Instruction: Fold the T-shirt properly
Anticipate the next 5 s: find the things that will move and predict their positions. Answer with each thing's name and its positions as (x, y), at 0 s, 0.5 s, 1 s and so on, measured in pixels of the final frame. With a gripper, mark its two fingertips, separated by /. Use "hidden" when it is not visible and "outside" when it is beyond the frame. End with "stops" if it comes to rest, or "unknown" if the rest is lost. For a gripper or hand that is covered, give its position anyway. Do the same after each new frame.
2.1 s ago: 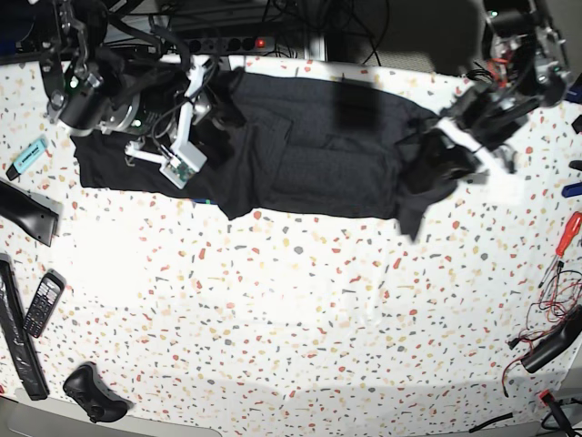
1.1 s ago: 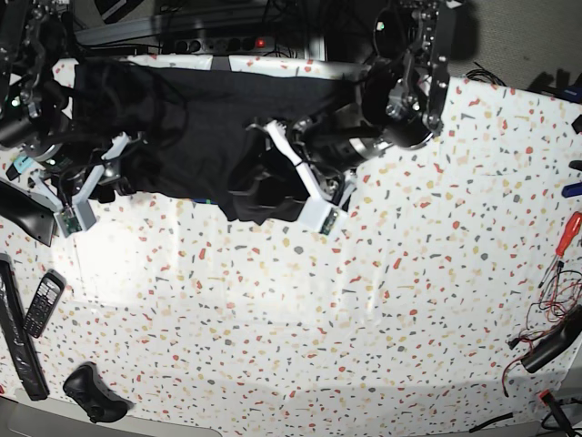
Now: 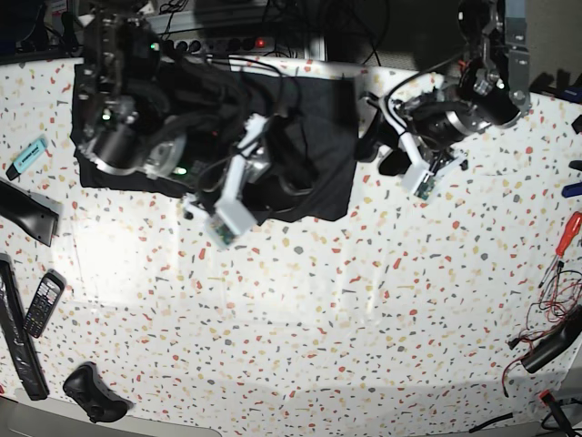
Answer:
robot's left gripper: (374, 182)/(353, 169) (377, 167)/(357, 154) stops
robot's right gripper: (301, 197)/(287, 214) (305, 176)/(294, 190) (290, 172)/(279, 185) (263, 173)/(252, 186) (243, 194)/(243, 195) (158, 220)/(157, 220) (128, 230)/(120, 232) (242, 194)/(225, 210) (255, 171)/(240, 188) (249, 197)/(234, 212) (223, 207)/(222, 207)

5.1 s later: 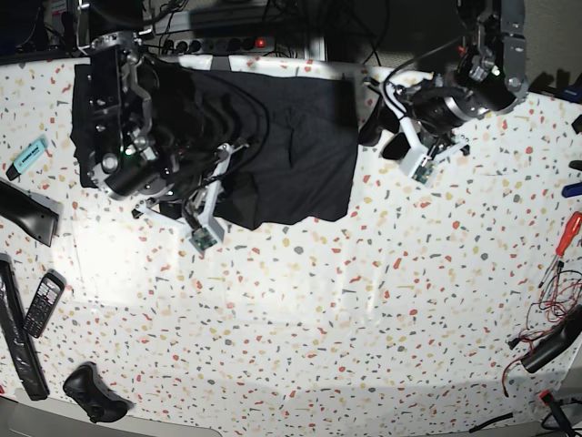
black T-shirt with colorful print: (217, 143) (217, 143) (217, 143) (217, 143) (217, 143) (209, 143) (201, 143) stops
robot's right gripper: (220, 208)/(219, 209) (148, 205)/(147, 205) (237, 194)/(221, 209) (236, 187)/(221, 203) (215, 218)/(213, 219) (140, 193)/(138, 194) (165, 215)/(154, 220) (185, 131)/(174, 141) (204, 116)/(193, 127) (196, 117)/(180, 134) (202, 106)/(185, 121)

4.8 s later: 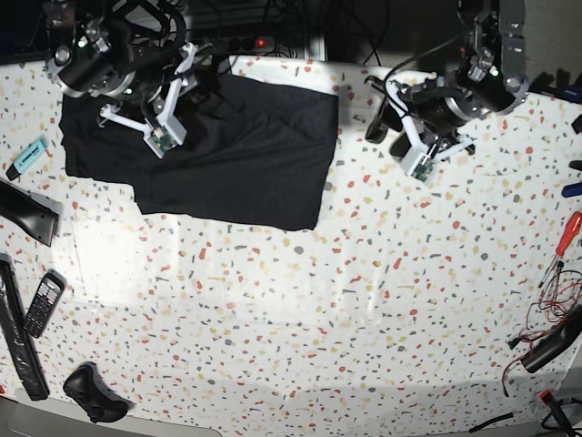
robot's right gripper: (200, 113)/(183, 129) (192, 121)/(190, 122) (151, 151)/(150, 152) (141, 117)/(140, 119) (161, 82)/(157, 88) (97, 133)/(79, 147) (54, 131)/(33, 135) (55, 136)/(40, 134) (104, 128)/(89, 130) (96, 134)/(95, 134) (49, 179)/(48, 179)

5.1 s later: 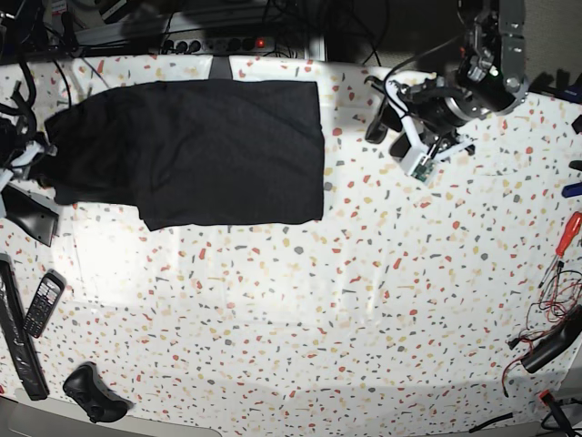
black T-shirt with colorful print: (195, 151) (219, 154) (256, 156) (280, 150) (282, 146) (280, 147) (278, 148) (271, 169) (280, 170) stops
robot's left gripper: (383, 164)/(363, 151) (382, 166)/(362, 153) (383, 164)/(363, 151) (383, 163)/(363, 150) (388, 166)/(369, 154) (304, 113)/(304, 113) (308, 108)/(308, 108) (350, 192)/(350, 192) (355, 208)/(355, 208) (336, 155)/(336, 155) (337, 133)/(337, 133)
robot's right gripper: (54, 196)/(53, 196) (106, 216)/(104, 217) (272, 179)/(271, 180) (363, 170)/(355, 177) (362, 183)/(346, 197) (276, 224)/(275, 224) (263, 208)/(263, 208) (259, 184)/(258, 185) (240, 225)/(240, 226) (171, 185)/(171, 185) (227, 133)/(227, 134)

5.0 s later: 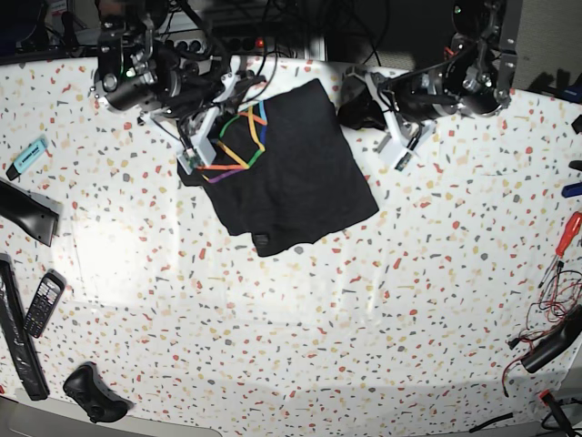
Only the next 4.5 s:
black T-shirt with colorful print: (282, 169) (286, 169) (290, 168) (294, 166) stops
robot's left gripper: (337, 133)/(337, 133) (342, 132)/(342, 132) (342, 132)/(342, 132) (341, 130)/(341, 130) (393, 151)/(393, 151) (468, 80)/(468, 80) (462, 2)/(462, 2) outside outside outside
robot's right gripper: (227, 133)/(227, 134) (180, 169)/(179, 169) (171, 202)/(171, 202) (216, 164)/(215, 165) (193, 169)/(192, 169) (158, 85)/(157, 85) (182, 3)/(181, 3) outside outside (202, 3)/(202, 3)

